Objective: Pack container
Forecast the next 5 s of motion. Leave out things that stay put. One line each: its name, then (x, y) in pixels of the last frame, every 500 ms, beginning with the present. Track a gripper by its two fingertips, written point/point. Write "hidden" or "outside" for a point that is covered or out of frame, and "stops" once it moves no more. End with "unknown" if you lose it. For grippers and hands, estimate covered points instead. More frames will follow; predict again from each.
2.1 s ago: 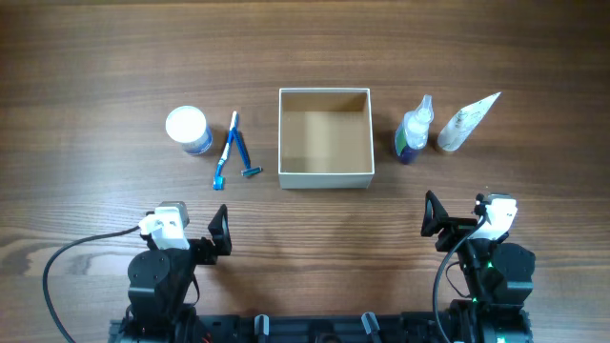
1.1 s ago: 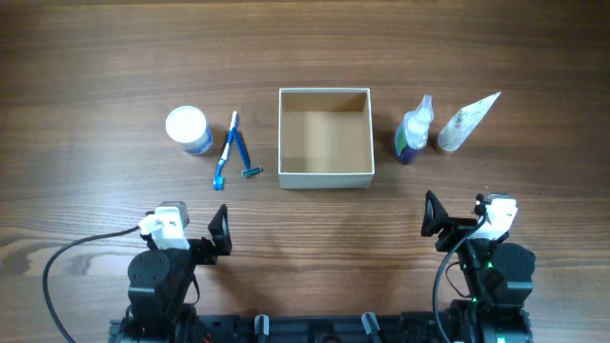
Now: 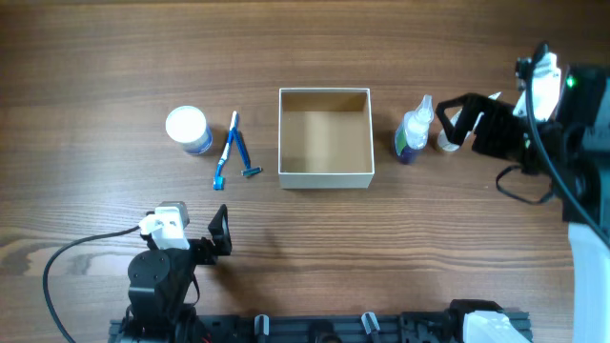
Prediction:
clear pump bottle with blue liquid: (413, 132) (413, 132) (413, 132) (413, 132) (413, 132) (413, 132) (413, 132) (417, 140) (380, 135) (356, 124) (356, 112)
robot's right gripper: (440, 112)/(488, 126) (399, 114)/(451, 115) (398, 115)/(441, 119) (397, 110)/(440, 114) (402, 100)/(448, 102) (395, 136)/(436, 136) (396, 130)/(428, 132) (412, 142)/(429, 143) (358, 110)/(378, 106) (343, 111)/(372, 107) (445, 89)/(496, 97)

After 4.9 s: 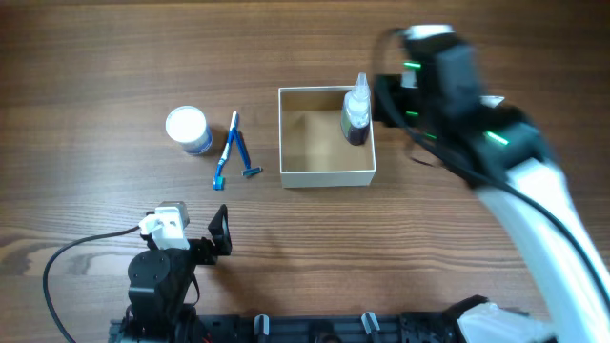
white squeeze tube: (465, 122) (465, 122) (465, 122) (447, 127) (425, 134) (386, 139) (363, 142) (353, 138) stops
robot's left gripper: (175, 208)/(223, 207) (175, 208)/(223, 207) (175, 208)/(223, 207) (175, 208)/(223, 207) (175, 208)/(223, 207) (175, 208)/(223, 207) (175, 208)/(223, 207) (175, 208)/(223, 207) (175, 207)/(223, 206) (161, 186)/(210, 179) (157, 89)/(210, 79)
robot's right gripper: (383, 88)/(430, 87) (458, 93)/(499, 122) (472, 87)/(499, 125) (466, 112)/(479, 128) (477, 122)/(479, 123) (389, 146)/(391, 145) (360, 131)/(364, 131) (356, 126)/(384, 126) (468, 108)/(517, 139) (465, 108)/(513, 139) (464, 108)/(512, 140)

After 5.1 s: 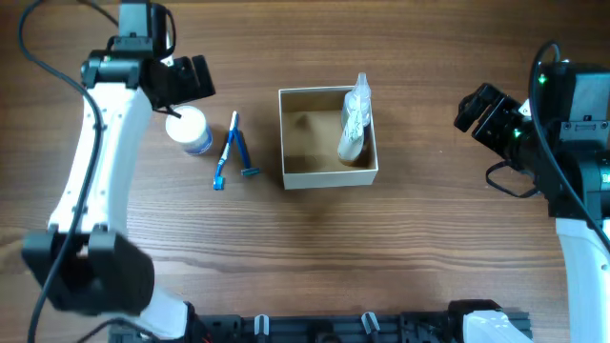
round white jar with blue label: (189, 130) (189, 130) (192, 133) (193, 142) (193, 147) (193, 147) (215, 139) (278, 115) (307, 123) (312, 127) (312, 127)
robot's left gripper: (154, 95)/(204, 83) (164, 122)/(208, 109) (178, 130)/(200, 123) (152, 122)/(196, 107) (157, 129)/(208, 114) (169, 145)/(214, 133) (184, 148)/(214, 140) (236, 110)/(280, 111) (300, 112)/(345, 115) (191, 116)/(246, 109) (199, 144)/(236, 143)

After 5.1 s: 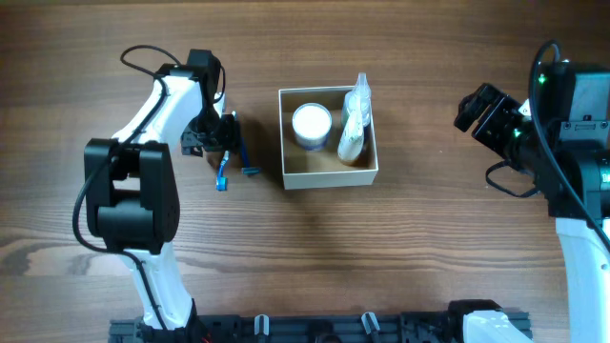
blue and white toothbrush: (227, 152) (224, 155) (216, 160) (296, 129) (293, 141) stops
blue disposable razor: (245, 155) (245, 155) (245, 155) (245, 155) (245, 155) (245, 155) (234, 148) (255, 148) (283, 150) (291, 151) (291, 151)
robot's left gripper: (203, 152)/(235, 151) (212, 148)/(229, 148) (217, 156)/(218, 156) (296, 118)/(296, 118) (274, 143)/(297, 144) (226, 152)/(250, 146) (236, 159)/(236, 158) (297, 135)/(298, 135) (219, 129)/(277, 125) (133, 162)/(195, 146) (172, 202)/(215, 191)

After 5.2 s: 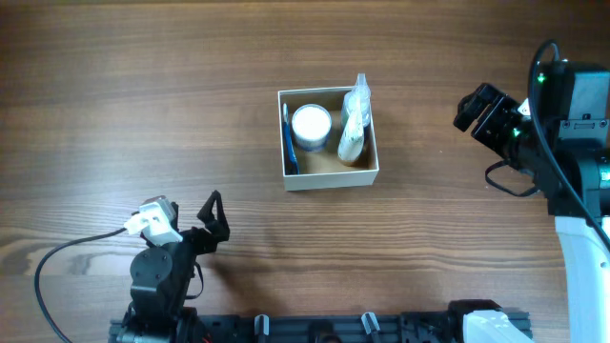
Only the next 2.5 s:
robot's right gripper: (463, 108)/(511, 139) (463, 108)/(511, 139) (453, 191)/(500, 204) (428, 204)/(469, 213) stops

